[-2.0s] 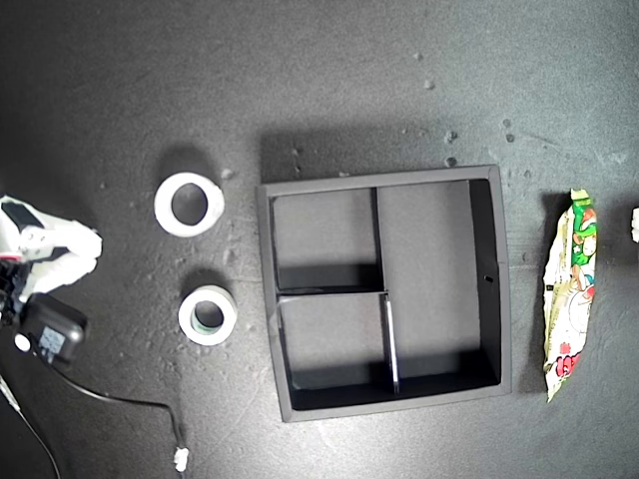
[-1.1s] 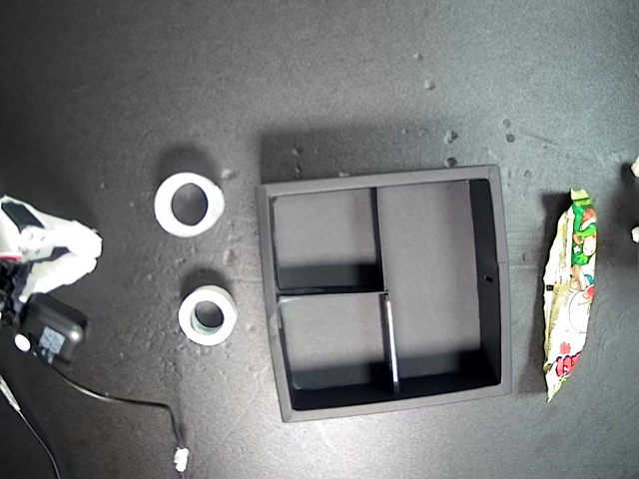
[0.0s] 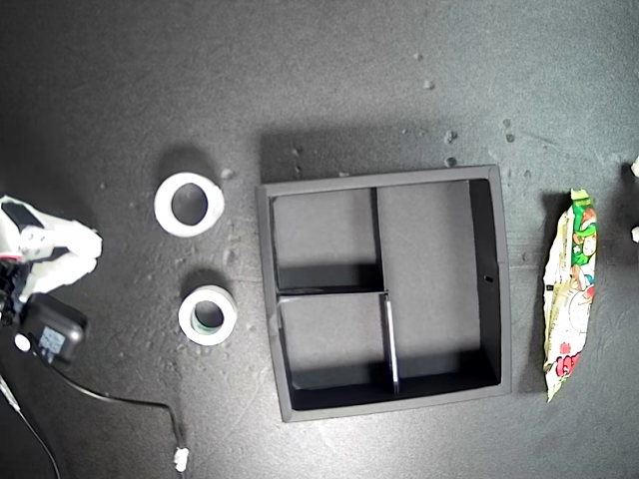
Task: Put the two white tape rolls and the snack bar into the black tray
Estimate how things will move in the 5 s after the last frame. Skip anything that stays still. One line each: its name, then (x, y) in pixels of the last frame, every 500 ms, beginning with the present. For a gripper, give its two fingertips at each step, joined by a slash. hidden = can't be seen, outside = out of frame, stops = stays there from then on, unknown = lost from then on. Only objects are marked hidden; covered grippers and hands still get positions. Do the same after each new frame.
larger white tape roll: (189, 205) (189, 205) (189, 205) (189, 205) (189, 205) (189, 205) (189, 205) (189, 205) (199, 215) (213, 229) (294, 252)
robot's left gripper: (83, 251)/(84, 250) (83, 251)/(84, 250) (85, 241)/(85, 240) (95, 240)/(95, 240) (131, 251)/(131, 250) (158, 278)/(158, 278) (181, 271)/(194, 254) (169, 238)/(186, 214) (171, 224)/(173, 221) (202, 258)/(204, 255) (276, 282)/(278, 280)
robot's right gripper: outside outside outside (629, 233)/(631, 191) (595, 225)/(601, 168) (590, 205)/(591, 200) (581, 237)/(582, 237) (583, 239)/(584, 238) (584, 230)/(584, 230) (594, 215)/(594, 215) (623, 282)/(622, 275)

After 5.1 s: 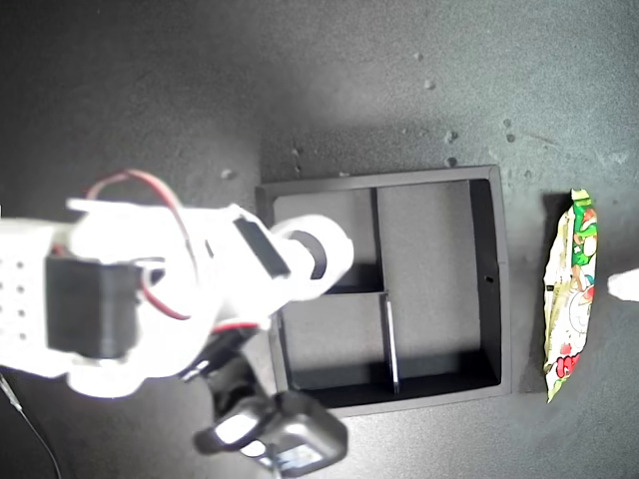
larger white tape roll: (310, 256) (323, 238) (325, 240) (324, 246) stops
green wrapped snack bar: (570, 291) (570, 291) (570, 291) (570, 291) (575, 292) (587, 281) (547, 260) (471, 237) (464, 263) (445, 279) (430, 267)
robot's left gripper: (285, 279)/(288, 277) (295, 261)/(298, 259) (300, 264)/(324, 241) (209, 271)/(229, 245) (161, 351)/(182, 323) (176, 363)/(195, 339) (182, 368)/(201, 343) (180, 367)/(199, 343) (186, 363)/(205, 339) (187, 358)/(205, 335) (196, 323)/(206, 308)
robot's right gripper: (614, 301)/(610, 296) (606, 301)/(598, 293) (616, 301)/(597, 285) (607, 293)/(576, 279) (591, 297)/(571, 287) (592, 284)/(590, 283) (531, 261)/(530, 260) (470, 234)/(469, 233) (474, 260)/(473, 259) (434, 278)/(433, 278) (423, 265)/(422, 265)

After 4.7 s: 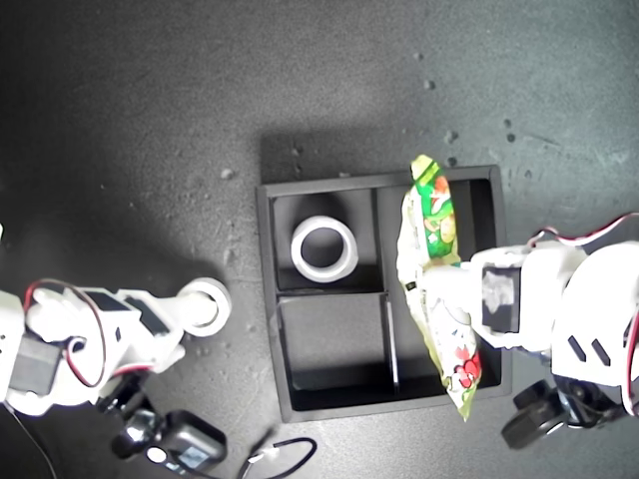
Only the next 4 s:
smaller white tape roll: (203, 306) (212, 319) (250, 336) (332, 360) (322, 365) stops
green wrapped snack bar: (437, 284) (425, 256) (417, 247) (413, 267) stops
robot's left gripper: (188, 342)/(205, 319) (196, 324)/(199, 319) (236, 376)/(239, 374) (305, 383)/(308, 381) (290, 394)/(321, 369) (144, 290)/(145, 289) (104, 249)/(104, 248) (101, 254)/(101, 254) (94, 248)/(94, 248)
robot's right gripper: (429, 280)/(428, 280) (436, 245)/(434, 245) (467, 242)/(438, 233) (528, 233)/(528, 233) (555, 224)/(555, 224) outside outside (628, 225)/(629, 224) (632, 230)/(632, 230)

